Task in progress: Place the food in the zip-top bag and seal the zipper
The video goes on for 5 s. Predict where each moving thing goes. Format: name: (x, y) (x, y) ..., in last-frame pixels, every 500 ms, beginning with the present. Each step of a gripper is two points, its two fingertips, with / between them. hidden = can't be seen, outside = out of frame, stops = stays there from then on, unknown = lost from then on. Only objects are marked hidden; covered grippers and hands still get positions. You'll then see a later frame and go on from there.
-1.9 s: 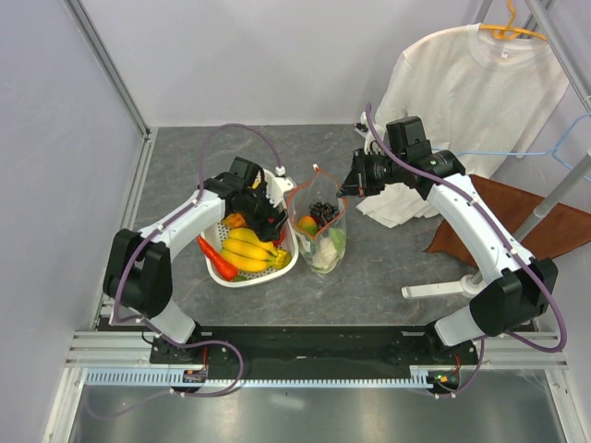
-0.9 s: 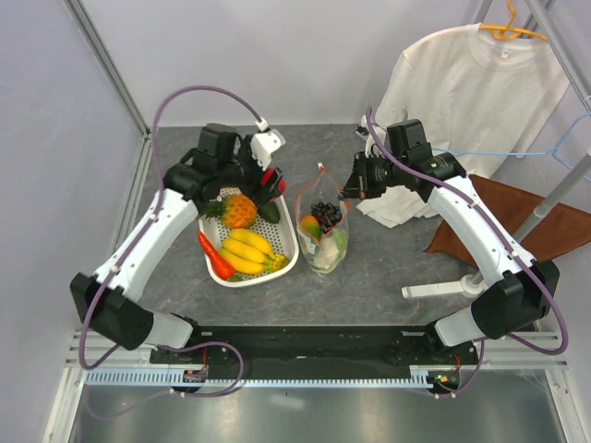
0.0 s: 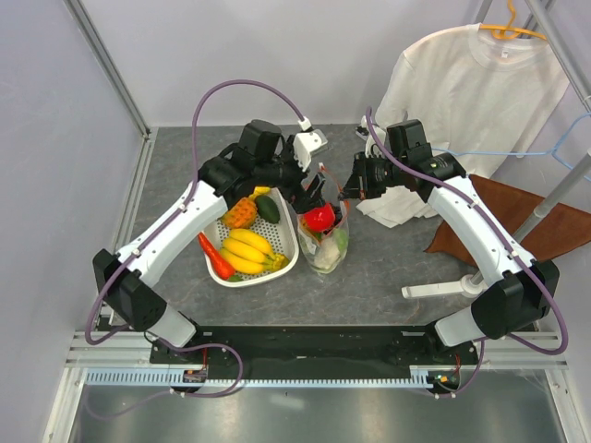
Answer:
red apple: (319, 217) (318, 204) stops
orange carrot with green leaves: (218, 258) (218, 258) (218, 259) (219, 259) (224, 261) (235, 237) (272, 186) (296, 184) (303, 206) (310, 223) (314, 232)
robot's left gripper: (308, 177)/(324, 202) (246, 157)/(262, 184) (226, 237)/(222, 265) (220, 248)/(212, 272) (214, 256)/(210, 264) (229, 227)/(225, 237) (253, 180)/(252, 191) (283, 169)/(279, 177) (294, 190)/(288, 196) (311, 205)/(301, 213) (321, 153)/(308, 183)

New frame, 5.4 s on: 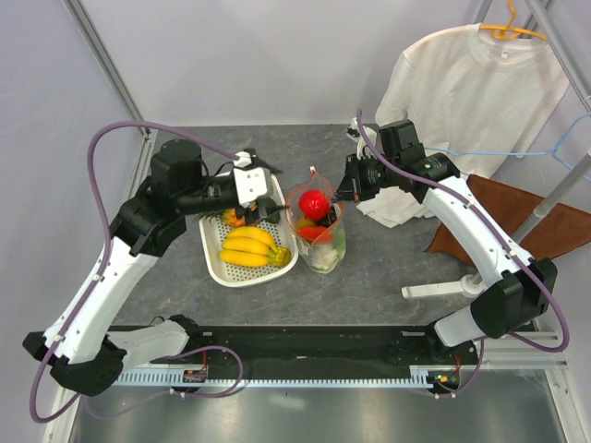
orange carrot with green leaves: (315, 234) (315, 234) (315, 234) (319, 236) (319, 226) (316, 230) (322, 225) stops
robot's left gripper: (283, 172)/(290, 204) (295, 229)/(298, 252) (301, 216)/(306, 237) (309, 224)/(310, 229) (315, 197)/(315, 197) (315, 208)/(318, 212) (259, 135)/(282, 150) (245, 163)/(262, 183) (246, 165)/(259, 181) (246, 169)/(256, 183) (243, 161)/(253, 174)

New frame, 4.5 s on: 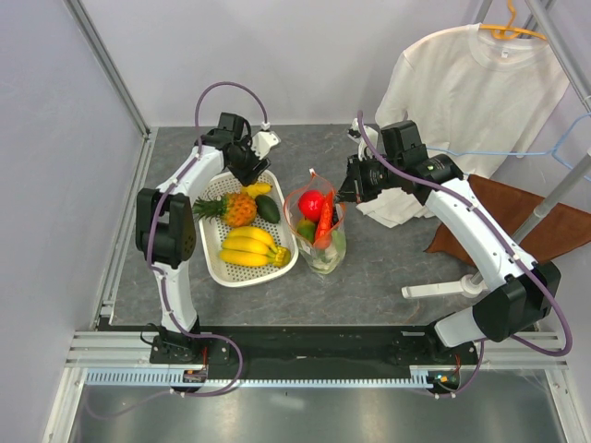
clear zip-top bag with orange zipper: (317, 223) (317, 223) (317, 223) (317, 223) (317, 223) (317, 223) (320, 223) (321, 225) (331, 242) (337, 253) (341, 252)
white perforated basket: (248, 228) (248, 228) (248, 228) (248, 228) (250, 222) (261, 204) (290, 178) (299, 180) (303, 195) (308, 199) (309, 199)
red apple: (312, 204) (312, 204) (312, 204) (312, 204) (312, 204) (314, 205) (321, 205) (327, 208) (332, 223) (334, 236) (338, 235)
orange carrot with green leaves: (324, 222) (324, 222) (324, 222) (324, 222) (324, 223) (324, 224) (324, 227) (323, 230) (325, 245) (330, 259) (333, 259)
yellow pear: (256, 190) (256, 190) (256, 190) (256, 190) (256, 182) (259, 170) (268, 183) (280, 190) (284, 187) (299, 182) (330, 240)
bunch of yellow bananas: (253, 247) (253, 247) (253, 247) (253, 247) (253, 246) (246, 234) (218, 213) (213, 210) stops
small pineapple: (228, 209) (228, 209) (228, 210) (228, 210) (228, 205) (241, 189) (281, 165) (305, 158) (318, 167) (334, 177) (327, 174)
dark green avocado: (268, 209) (268, 209) (268, 210) (268, 211) (268, 206) (267, 194) hidden hidden (289, 195) (301, 202) hidden
dark purple grapes: (326, 217) (326, 217) (326, 217) (326, 217) (326, 217) (327, 218) (331, 220) (334, 223) (342, 237) (348, 245) (351, 243)
white cauliflower with green leaves: (326, 252) (326, 252) (326, 252) (326, 252) (326, 252) (327, 252) (328, 252) (329, 253) (343, 270) (354, 280) (356, 280)
robot's left gripper: (246, 169)/(256, 183) (243, 161)/(253, 174) (249, 178)/(256, 189) (251, 182)/(260, 195) (251, 188)/(259, 200) (250, 142)/(262, 156) (262, 171)/(272, 182) (275, 180)/(286, 190) (284, 189)/(294, 201) (289, 167)/(300, 181) (326, 229)/(333, 240)
robot's right gripper: (335, 199)/(335, 199) (335, 200)/(335, 200) (335, 200)/(335, 200) (335, 200)/(335, 200) (335, 200)/(335, 200) (335, 200)/(335, 200) (335, 200)/(335, 200) (335, 201)/(335, 201) (343, 209)/(343, 209) (352, 223)/(352, 223) (362, 221)/(362, 221)

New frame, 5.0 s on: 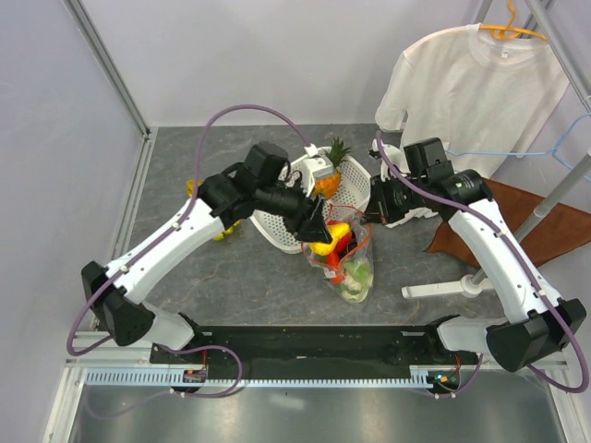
white perforated basket: (309, 199) (310, 199) (310, 199) (310, 199) (313, 197) (335, 180) (328, 186) stops
yellow pear: (329, 239) (345, 254) (350, 256) (349, 256) (349, 256) (354, 257) (352, 257) (351, 257) (350, 257) (347, 258) (343, 260)
bunch of yellow bananas: (213, 211) (213, 211) (213, 211) (215, 211) (229, 201) (259, 167) (233, 174) (285, 190) (311, 191) (316, 186) (316, 186)
small pineapple: (327, 174) (326, 174) (326, 174) (326, 174) (329, 173) (362, 164) (356, 172) stops
dark green avocado: hidden (299, 216) (293, 215) (289, 210) (293, 207) (333, 182) (309, 197) (291, 196) (285, 191) hidden hidden
robot's left gripper: (324, 226)/(331, 238) (328, 217)/(343, 237) (177, 169)/(202, 163) (189, 194)/(208, 190) (217, 178)/(218, 178) (255, 139)/(256, 140) (220, 148)/(222, 148) (294, 152)/(296, 153) (276, 159)/(294, 166) (303, 200)/(318, 216) (316, 222)/(322, 227)

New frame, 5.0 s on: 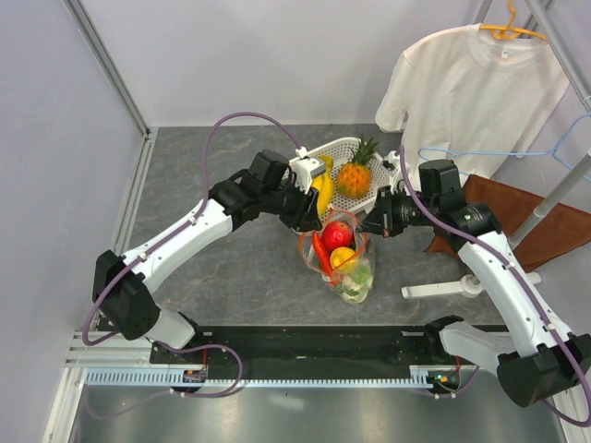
clear zip-top bag with orange zipper: (339, 255) (338, 258) (318, 251) (317, 256) (315, 259) (311, 259) stops
red apple: (337, 235) (336, 237) (337, 245) (342, 251) (341, 255) (337, 261) (336, 260) (335, 261) (333, 261) (337, 259) (340, 258)
orange carrot with green leaves: (325, 259) (323, 261) (317, 245) (320, 251) (318, 256) (316, 257) (315, 257) (314, 257) (311, 254) (315, 250) (316, 250)
yellow pear: (344, 260) (339, 264) (311, 265) (309, 274) (305, 276) (299, 276) (298, 276) (297, 277) (294, 274) (297, 270) (298, 270)
dark purple grapes: (351, 244) (351, 248) (332, 257) (330, 264) (327, 266) (322, 270) (322, 270) (321, 271) (320, 274) (322, 271) (324, 270)
white cauliflower with green leaves: (355, 281) (354, 282) (321, 247) (315, 248) (313, 250) (311, 252) (311, 252) (310, 253) (309, 252) hidden hidden
robot's left gripper: (316, 222)/(322, 227) (334, 219)/(334, 219) (336, 222)/(336, 222) (334, 240)/(334, 240) (334, 248)/(334, 248) (334, 251)/(334, 251) (333, 252)/(333, 252) (333, 252)/(333, 252) (334, 252)/(334, 252) (329, 236)/(327, 241) (336, 227)/(335, 256)
robot's right gripper: (357, 228)/(357, 228) (338, 231)/(338, 231) (322, 234)/(329, 229) (364, 249)/(372, 232) (360, 257)/(365, 241) (345, 254)/(348, 238) (344, 247)/(344, 247) (343, 265)/(348, 239) (337, 250)/(338, 246) (345, 252)/(345, 252) (346, 251)/(346, 251)

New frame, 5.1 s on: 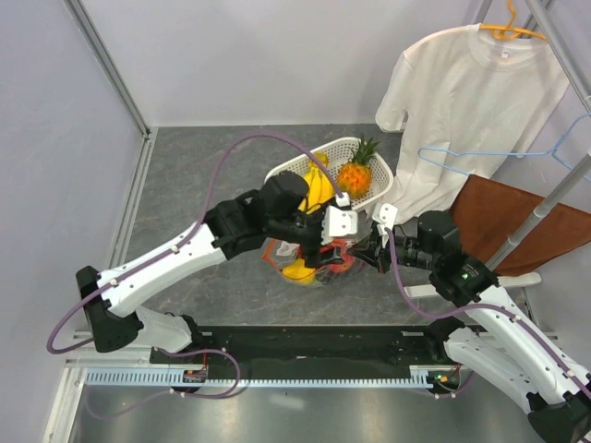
red apple: (340, 258) (338, 256) (337, 257) (337, 260) (337, 263) (331, 262) (326, 259) (328, 256) (329, 255) (330, 250) (330, 248)
yellow pear: (298, 270) (299, 267) (298, 267) (298, 269) (295, 269) (290, 267) (285, 262) (286, 254) (287, 253) (288, 249) (288, 246)
robot's left gripper: (344, 231)/(344, 260) (352, 237)/(352, 241) (354, 237)/(355, 247) (348, 248)/(348, 248) (347, 252)/(347, 252) (334, 242)/(334, 242) (324, 239)/(324, 239) (332, 234)/(332, 234) (334, 234)/(334, 234) (317, 226)/(317, 226) (275, 217)/(275, 217)
robot's right gripper: (346, 250)/(346, 250) (349, 248)/(349, 248) (349, 250)/(349, 250) (347, 261)/(352, 244) (345, 250)/(345, 246) (348, 246)/(348, 246) (340, 259)/(345, 236) (333, 247)/(338, 229) (332, 234)/(332, 234) (340, 231)/(340, 231) (348, 229)/(348, 229)

